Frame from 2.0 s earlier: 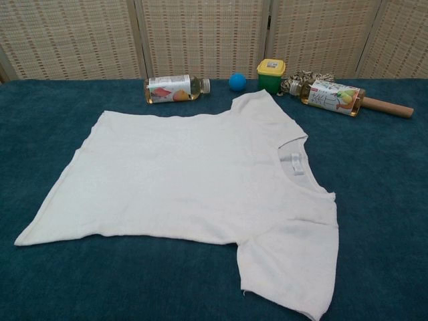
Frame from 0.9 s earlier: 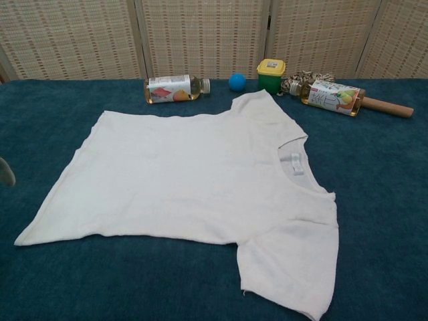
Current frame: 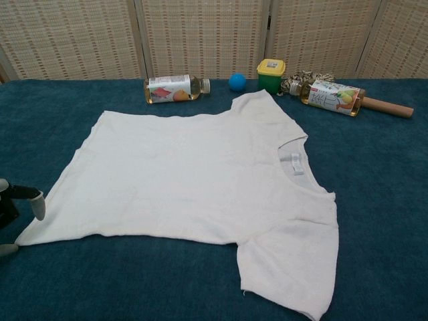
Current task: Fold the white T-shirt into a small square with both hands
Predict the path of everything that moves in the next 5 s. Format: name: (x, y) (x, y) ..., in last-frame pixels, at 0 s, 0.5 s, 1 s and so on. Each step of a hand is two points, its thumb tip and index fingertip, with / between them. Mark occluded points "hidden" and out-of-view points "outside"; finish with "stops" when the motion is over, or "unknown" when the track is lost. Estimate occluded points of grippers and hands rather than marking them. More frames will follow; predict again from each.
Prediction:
left robot hand: (17, 247)/(41, 219) (25, 242)/(43, 217) (37, 227)/(46, 221) (42, 221)/(46, 223) (43, 220)/(47, 222) (39, 222)/(43, 223) (38, 223)/(43, 224) (35, 222)/(39, 223) (33, 222)/(37, 223) (33, 221)/(37, 222) (28, 220)/(32, 220)
right robot hand: outside outside outside outside (425, 222)/(396, 189) (381, 253)/(359, 222) (353, 260)/(338, 235) (341, 260)/(327, 238) (327, 252)/(318, 238) (323, 248)/(319, 241) (328, 242)/(325, 238)

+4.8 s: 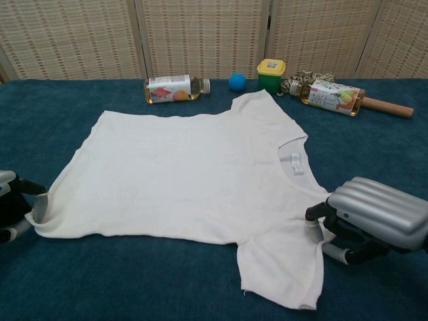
white T-shirt: (197, 184) (199, 185) (211, 196) (215, 223) (205, 239) (207, 227) (210, 218) (209, 215) (210, 213) (209, 209) (206, 207)
left robot hand: (33, 221)/(37, 222) (19, 218)/(24, 216) outside outside outside outside (27, 197)/(32, 197) (48, 185)/(52, 185) (65, 174)/(69, 174) (78, 171)/(82, 169) (80, 172)/(95, 147)
right robot hand: (320, 245)/(318, 241) (339, 238)/(336, 233) (417, 241)/(409, 235) outside outside outside (401, 214)/(397, 209) (375, 197)/(371, 192) (358, 180)/(354, 176) (344, 172)/(341, 168) (338, 168)/(334, 163)

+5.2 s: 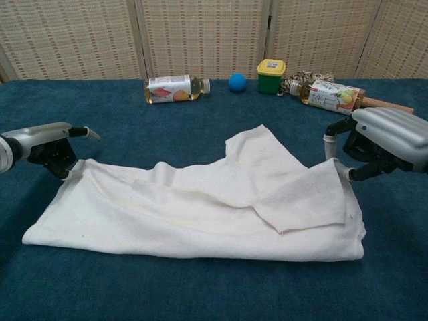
white T-shirt: (205, 207) (201, 201) (196, 199) (194, 198) (194, 199) (195, 199) (195, 199) (195, 199) (195, 199) (197, 197) (197, 196)
left robot hand: (81, 173)/(100, 139) (68, 167)/(82, 120) (54, 160)/(67, 112) (47, 161)/(60, 110) (41, 162)/(54, 110) (36, 159)/(48, 106) (33, 160)/(45, 106) (27, 161)/(38, 108) (23, 160)/(33, 106) (18, 161)/(29, 107) (11, 163)/(23, 108)
right robot hand: (336, 167)/(332, 160) (324, 144)/(320, 140) (311, 140)/(308, 136) (304, 140)/(301, 136) (305, 148)/(296, 131) (312, 158)/(292, 110) (320, 185)/(304, 166) (312, 189)/(302, 179) (301, 158)/(300, 152) (284, 130)/(284, 124) (276, 124)/(275, 118)

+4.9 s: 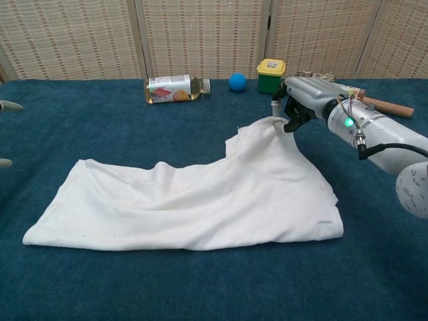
white T-shirt: (197, 196) (197, 197) (195, 199) (195, 199) (195, 199) (195, 199) (194, 200) (192, 205) stops
left robot hand: (12, 163)/(23, 108) (9, 164)/(21, 109) (6, 163)/(18, 108) (6, 165)/(17, 110) (7, 167)/(18, 113) (6, 168)/(18, 113) (6, 170)/(18, 115) (7, 172)/(20, 117) (5, 167)/(20, 110) (15, 163)/(46, 118) (39, 184)/(74, 151)
right robot hand: (278, 124)/(277, 118) (270, 122)/(270, 117) (263, 129)/(251, 107) (263, 135)/(249, 115) (265, 142)/(255, 130) (263, 139)/(259, 130) (275, 147)/(272, 138) (301, 180)/(287, 170) (314, 178)/(288, 159) (374, 86)/(344, 59) (425, 78)/(399, 45)

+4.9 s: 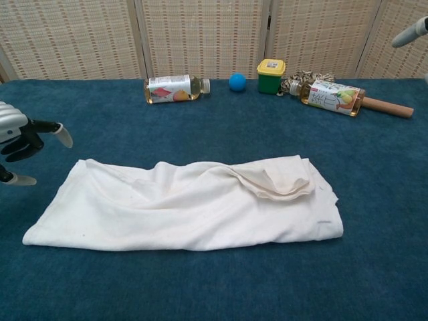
white T-shirt: (191, 205) (191, 205) (191, 205) (191, 205) (191, 205) (192, 205) (193, 205) (191, 205) (188, 204) (173, 202) (133, 202)
left robot hand: (36, 182)/(71, 147) (53, 195)/(86, 168) (52, 195)/(86, 168) (59, 198)/(93, 173) (67, 203)/(100, 181) (69, 203)/(90, 192) (76, 199)/(85, 197) (73, 195)/(80, 193) (62, 191)/(68, 188) (32, 190)/(39, 186) (5, 189)/(6, 183)
right robot hand: (425, 76)/(393, 45) (427, 84)/(423, 45) outside outside outside outside outside outside outside outside outside

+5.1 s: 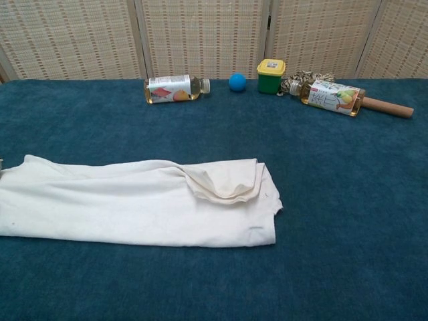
white T-shirt: (124, 203) (102, 203) (79, 202) (101, 195) (126, 194) (145, 198) (155, 199) (158, 201) stops
left robot hand: (0, 189)/(0, 183) outside outside (35, 134)/(42, 129) (80, 137)/(87, 134) (137, 137)/(143, 134) (178, 158)/(183, 155) (197, 173)/(207, 164) (194, 187)/(224, 110) (148, 191)/(175, 147) (123, 206)/(148, 177)

